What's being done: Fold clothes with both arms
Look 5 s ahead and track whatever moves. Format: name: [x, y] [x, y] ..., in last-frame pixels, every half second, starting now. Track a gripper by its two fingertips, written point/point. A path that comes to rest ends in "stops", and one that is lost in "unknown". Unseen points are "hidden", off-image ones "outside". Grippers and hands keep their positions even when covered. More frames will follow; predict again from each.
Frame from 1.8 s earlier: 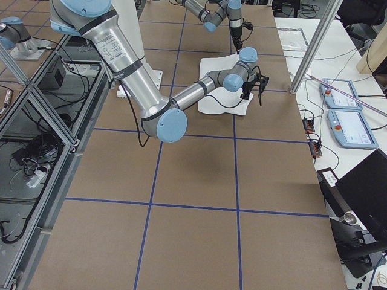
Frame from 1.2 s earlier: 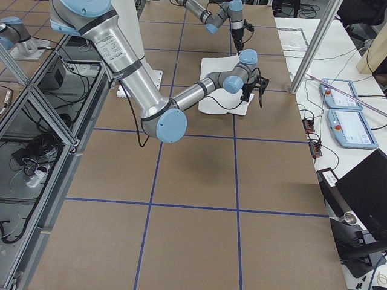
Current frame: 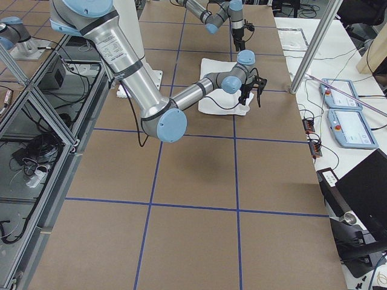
white cloth garment: [225, 88] [225, 88] [225, 88] [225, 88] [225, 88] [225, 88] [217, 91] [201, 99] [184, 107] stops
robot's left gripper: [237, 52]/[241, 56] [237, 52]/[241, 56] [238, 51]/[242, 55] [238, 51]/[242, 54] [238, 51]/[242, 54] [238, 51]/[242, 54] [239, 50]/[243, 54] [239, 50]/[244, 54] [240, 50]/[244, 54] [239, 50]/[243, 53] [221, 54]/[226, 56]
robot's right gripper: [247, 98]/[244, 105] [239, 93]/[234, 105] [213, 101]/[208, 113] [203, 105]/[198, 115] [203, 105]/[199, 114] [203, 109]/[202, 110] [199, 105]/[198, 106] [174, 109]/[174, 109] [144, 104]/[144, 104] [158, 98]/[153, 106] [193, 78]/[188, 91]

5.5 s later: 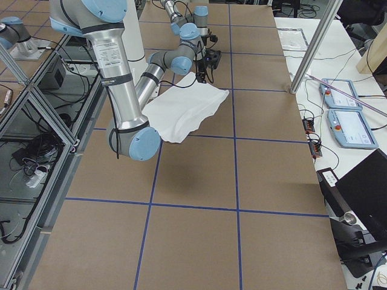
white cloth garment: [183, 108] [183, 108] [183, 108] [183, 108] [183, 108] [185, 105] [196, 98] [210, 92] [219, 90] [224, 89] [224, 89]
robot's left gripper: [198, 64]/[202, 67] [188, 70]/[192, 74] [186, 73]/[190, 78] [188, 75]/[192, 79] [190, 77]/[191, 79] [193, 76]/[193, 76] [208, 70]/[208, 70] [233, 66]/[233, 67] [251, 70]/[251, 70] [257, 67]/[258, 69] [255, 55]/[258, 58]
robot's right gripper: [210, 69]/[205, 83] [213, 69]/[208, 82] [213, 69]/[208, 83] [213, 69]/[208, 83] [213, 70]/[208, 83] [213, 70]/[208, 84] [213, 70]/[208, 84] [214, 71]/[209, 85] [214, 72]/[208, 85] [214, 75]/[208, 88] [214, 79]/[210, 92]

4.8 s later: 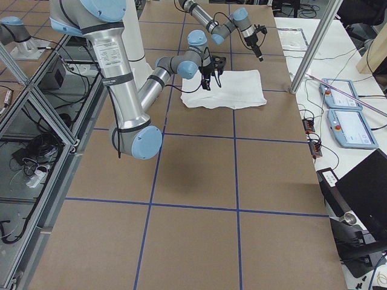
robot's left gripper: [258, 59]/[261, 62] [247, 50]/[249, 53] [241, 46]/[243, 49] stops
robot's right gripper: [214, 77]/[209, 90] [214, 81]/[213, 93] [205, 84]/[206, 94] [197, 89]/[201, 98] [196, 93]/[199, 99] [197, 95]/[198, 97] [196, 96]/[196, 97] [196, 97]/[196, 97] [193, 101]/[193, 101] [192, 102]/[192, 104] [194, 94]/[197, 102]

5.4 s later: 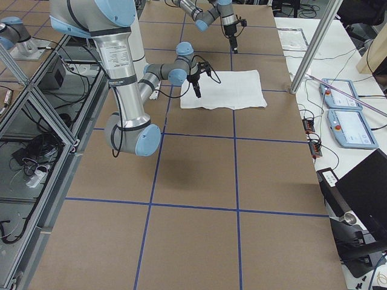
robot's left gripper: [233, 52]/[235, 54] [211, 57]/[214, 59] [190, 65]/[194, 68] [184, 70]/[188, 73] [183, 71]/[187, 74] [184, 71]/[187, 74] [185, 72]/[188, 74] stops
robot's right gripper: [197, 86]/[199, 97] [197, 83]/[198, 95] [199, 82]/[199, 95] [200, 82]/[200, 94] [201, 82]/[200, 95] [201, 83]/[201, 95] [201, 83]/[201, 95] [201, 83]/[201, 95] [202, 83]/[201, 95] [200, 83]/[197, 95] [191, 87]/[183, 96]

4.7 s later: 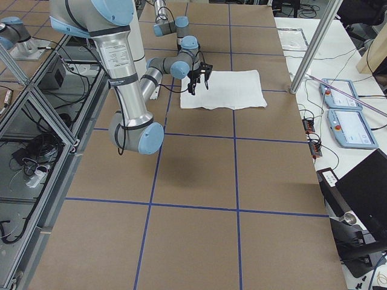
robot's right gripper: [197, 84]/[192, 95] [188, 89]/[179, 97] [187, 92]/[177, 100] [186, 93]/[177, 101] [185, 96]/[176, 103] [183, 97]/[174, 104] [183, 98]/[174, 104] stops

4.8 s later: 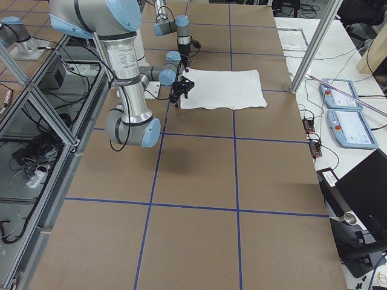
white cloth garment: [223, 89] [223, 89] [223, 89] [222, 90] [222, 90] [222, 91] [222, 90] [221, 90] [210, 87] [206, 87] [203, 87]
robot's left gripper: [187, 73]/[187, 73] [187, 73]/[187, 73] [187, 73]/[187, 73] [187, 73]/[187, 73] [187, 73]/[187, 73] [187, 73]/[187, 73] [187, 73]/[187, 73] [185, 70]/[186, 70] [173, 64]/[173, 64] [166, 58]/[166, 58] [180, 54]/[181, 54]
robot's right gripper: [186, 99]/[177, 106] [185, 99]/[178, 105] [185, 99]/[178, 105] [185, 99]/[179, 104] [184, 99]/[180, 103] [183, 100]/[182, 101] [184, 97]/[183, 98] [184, 94]/[183, 95] [171, 86]/[170, 86] [162, 80]/[162, 80] [181, 80]/[180, 80]

